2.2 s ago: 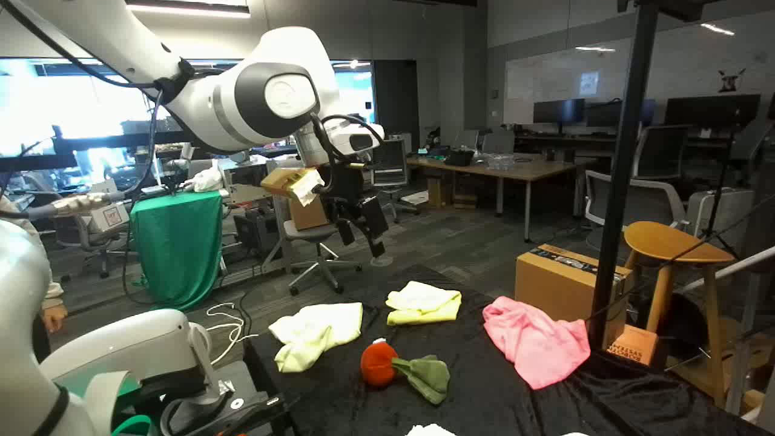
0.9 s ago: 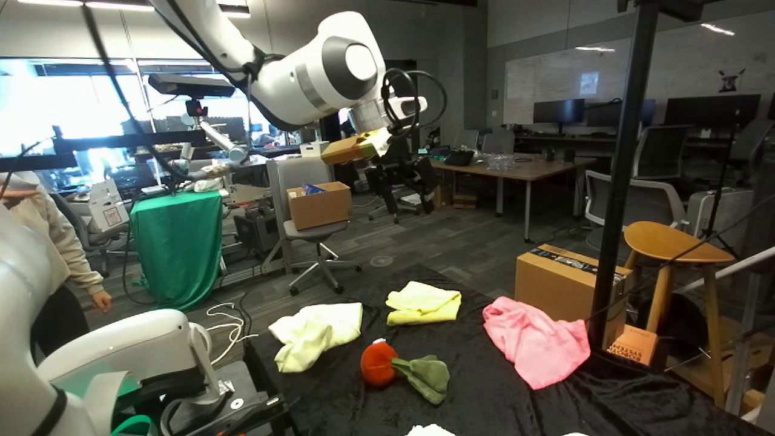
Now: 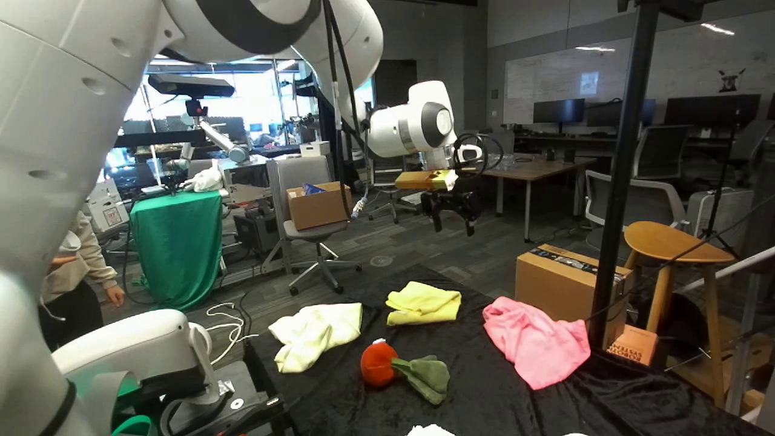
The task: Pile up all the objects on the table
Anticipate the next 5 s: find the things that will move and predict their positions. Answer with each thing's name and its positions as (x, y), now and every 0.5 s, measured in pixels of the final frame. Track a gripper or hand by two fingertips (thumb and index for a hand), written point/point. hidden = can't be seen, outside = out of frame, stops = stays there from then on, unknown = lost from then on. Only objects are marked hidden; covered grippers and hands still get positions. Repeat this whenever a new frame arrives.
gripper: (471, 234)/(441, 231) (483, 266)/(455, 259) (488, 288)/(460, 278) (487, 308)/(462, 295) (491, 320)/(467, 305) (499, 328)/(478, 312) (510, 327)/(491, 310) (511, 328)/(493, 311) (509, 331)/(495, 317) (502, 327)/(498, 323) (502, 323)/(500, 322)

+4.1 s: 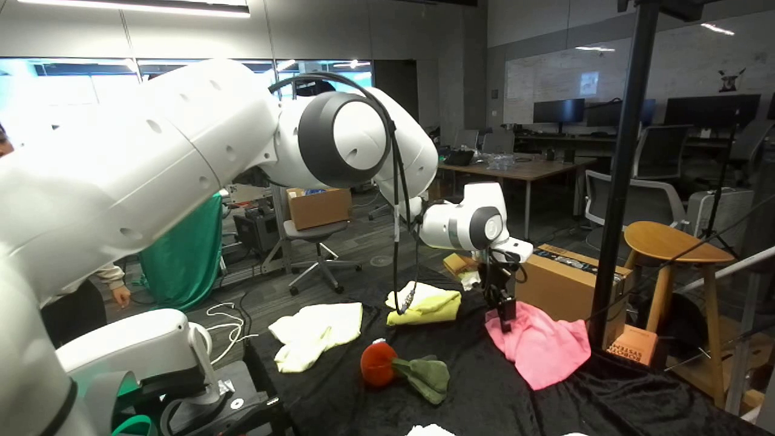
pink cloth: (538, 342) (539, 340) (540, 338) (538, 335) (527, 335) (534, 339) (561, 334) (603, 344) (637, 373) (629, 410) (599, 420)
human hand: (128, 300)/(125, 308) (129, 302)/(125, 309) (130, 303)/(126, 310) (131, 304)/(127, 312) (133, 304)/(128, 312) (133, 304)/(128, 312) (130, 306)/(125, 315) (121, 310)/(115, 318) (116, 309)/(110, 318) stops
gripper: (507, 331)/(496, 319) (501, 326)/(499, 324) (503, 320)/(502, 319) (501, 305)/(499, 304) (488, 306)/(487, 305) (497, 311)/(497, 309) (528, 288)/(529, 286) (569, 272)/(570, 269) (615, 310)/(616, 307) (614, 358)/(621, 349) (589, 362)/(603, 335)

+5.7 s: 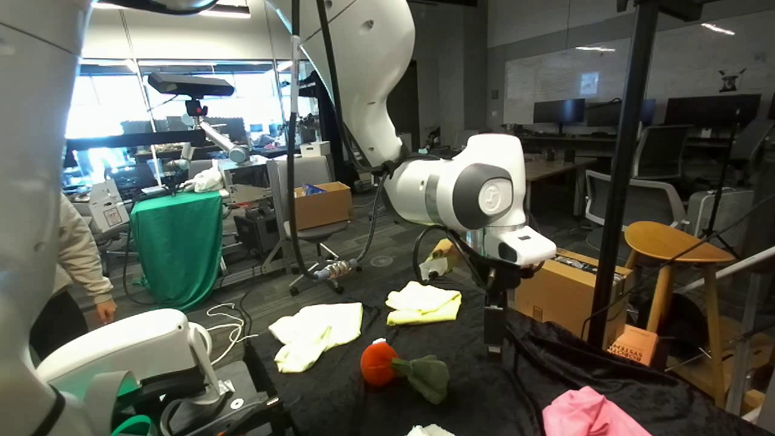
white towel: (431, 434) (431, 434) (431, 434) (431, 434) (431, 434) (431, 434) (431, 434) (440, 432) (476, 422) (539, 404) (601, 385)
gripper: (497, 361)/(499, 333) (454, 405)/(457, 377) (435, 421)/(438, 392) outside/(443, 412) outside outside outside outside (499, 414)/(500, 408) (545, 368)/(546, 363) (622, 343)/(623, 337)

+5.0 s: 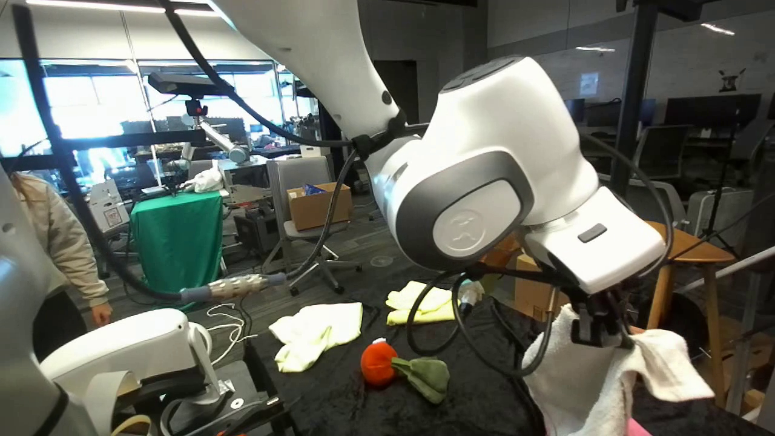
white towel: (601, 385) (641, 377) (590, 362) (580, 404) stops
human hand: (110, 316)/(103, 325) (111, 315)/(104, 325) (111, 315)/(104, 325) (113, 315)/(105, 323) (104, 318)/(96, 328) (105, 312)/(99, 322) (110, 308)/(105, 318) (117, 309)/(112, 318) (119, 307)/(114, 317) (87, 315)/(80, 324) (74, 315)/(65, 327)
gripper: (622, 343)/(623, 337) (660, 312)/(660, 306) (607, 290)/(607, 281) (605, 322)/(611, 291) (527, 293)/(523, 268) (490, 258)/(473, 244) (478, 240)/(452, 235) (463, 255)/(435, 250) (446, 262)/(419, 258) (446, 272)/(419, 267) (441, 295)/(413, 288)

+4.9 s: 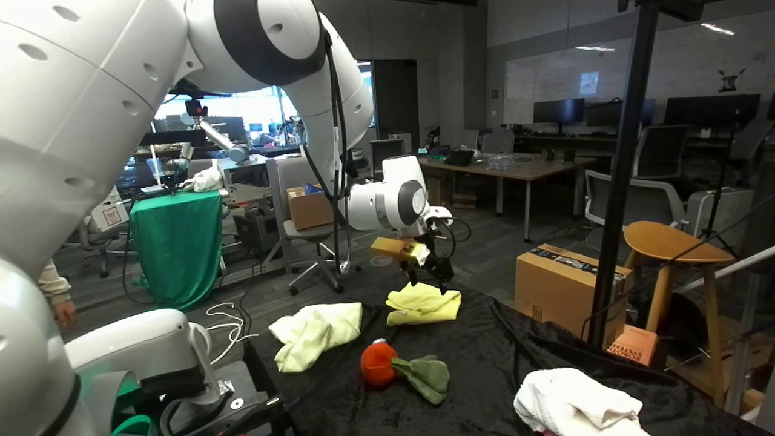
bright yellow cloth: (424, 304) (424, 304) (424, 304) (424, 304) (424, 304) (424, 304) (424, 304) (428, 299) (452, 305) (483, 314) (523, 338)
gripper: (443, 291)/(415, 284) (434, 299)/(405, 293) (432, 308)/(404, 302) (432, 314)/(405, 306) (433, 315)/(405, 307) (428, 315)/(412, 310) (422, 311)/(419, 310) (426, 298)/(424, 298) (446, 295)/(444, 294) (474, 301)/(471, 300) (509, 321)/(506, 320)

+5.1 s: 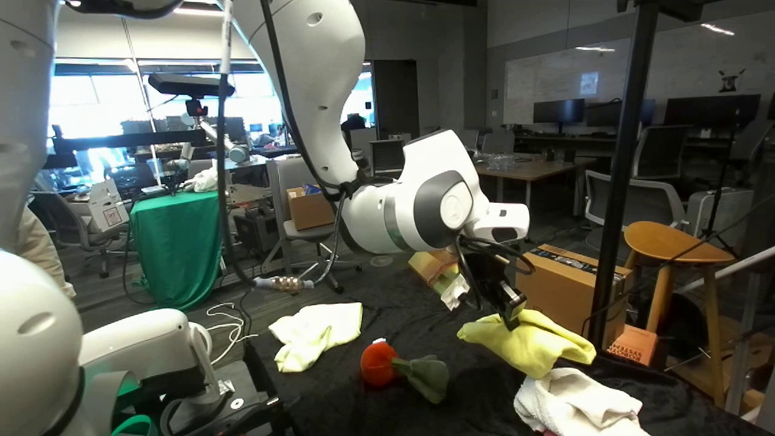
bright yellow cloth: (528, 342) (530, 378) (518, 398) (516, 406) stops
gripper: (513, 325)/(510, 323) (512, 358)/(510, 355) (496, 373)/(488, 360) (483, 363)/(465, 338) (437, 331)/(412, 315) (414, 333)/(384, 321) (424, 347)/(394, 335) (417, 358)/(386, 343) (407, 362)/(379, 342) (404, 370)/(377, 348) (397, 369)/(381, 356)

